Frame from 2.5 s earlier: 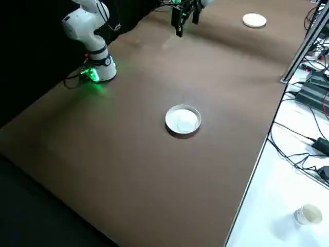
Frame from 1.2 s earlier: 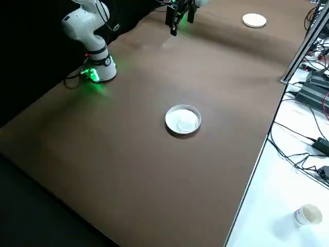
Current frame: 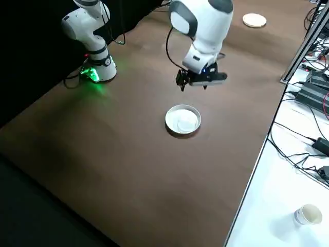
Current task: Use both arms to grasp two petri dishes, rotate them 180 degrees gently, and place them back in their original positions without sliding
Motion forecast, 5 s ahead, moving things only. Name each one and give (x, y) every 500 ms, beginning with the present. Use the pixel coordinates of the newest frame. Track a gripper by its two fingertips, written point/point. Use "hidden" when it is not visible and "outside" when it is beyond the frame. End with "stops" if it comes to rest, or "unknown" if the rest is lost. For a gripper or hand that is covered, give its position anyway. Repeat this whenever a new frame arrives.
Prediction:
robot's left gripper: outside outside (260, 5)/(272, 5) (264, 13)/(270, 14) (264, 16)/(266, 17) (261, 19)/(265, 20) (260, 20)/(264, 21) (258, 21)/(262, 22) (258, 21)/(262, 22) (261, 21)/(261, 21) (266, 14)/(266, 14)
robot's right gripper: (182, 85)/(202, 81) (185, 102)/(204, 107) (183, 112)/(199, 121) (181, 115)/(196, 125) (181, 117)/(195, 126) (181, 117)/(195, 127) (181, 118)/(194, 127) (182, 118)/(195, 127) (183, 118)/(197, 127) (185, 117)/(198, 126) (188, 119)/(196, 125)

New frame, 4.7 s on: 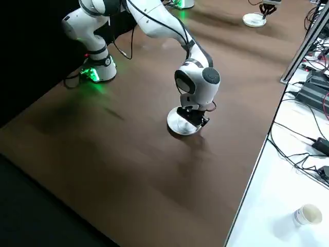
clear petri dish: (188, 122) (186, 121) (185, 120) (184, 119) (184, 113) (184, 107) (185, 106) (187, 109) (189, 111) (191, 112) (190, 116)
clear petri dish: (257, 18) (260, 15) (263, 13) (265, 11) (263, 14) (261, 17) (259, 19) (256, 19) stops
robot's left gripper: (263, 19)/(263, 19) (267, 11)/(267, 11) (267, 7)/(267, 7) (267, 7)/(267, 6) (266, 10)/(266, 10) (260, 13)/(259, 13) (251, 18)/(251, 18) (250, 18)/(250, 18) (250, 17)/(250, 17) (253, 18)/(247, 16) (259, 15)/(249, 12)
robot's right gripper: (186, 117)/(198, 126) (188, 120)/(195, 125) (190, 123)/(191, 124) (191, 123)/(192, 123) (195, 113)/(196, 114) (190, 99)/(191, 99) (189, 101)/(190, 100) (189, 102)/(189, 101) (188, 102)/(188, 101) (188, 102)/(188, 101) (190, 104)/(189, 104)

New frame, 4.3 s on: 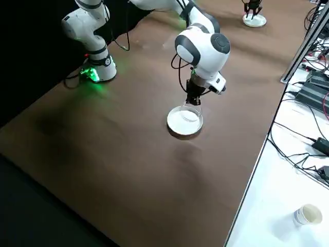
clear petri dish: (191, 111) (190, 115) (190, 118) (189, 120) (188, 122) stops
robot's left gripper: (252, 18)/(248, 17) (258, 15)/(248, 13) (258, 15)/(252, 10) (262, 10)/(263, 5) outside outside outside outside outside outside outside
robot's right gripper: (188, 102)/(188, 101) (190, 102)/(190, 102) (185, 109)/(185, 109) (182, 114)/(181, 114) (180, 116)/(180, 115) (180, 118)/(178, 116) (188, 117)/(174, 108) (203, 100)/(188, 88) (209, 94)/(199, 78) (215, 79)/(214, 62) (208, 60)/(218, 46)

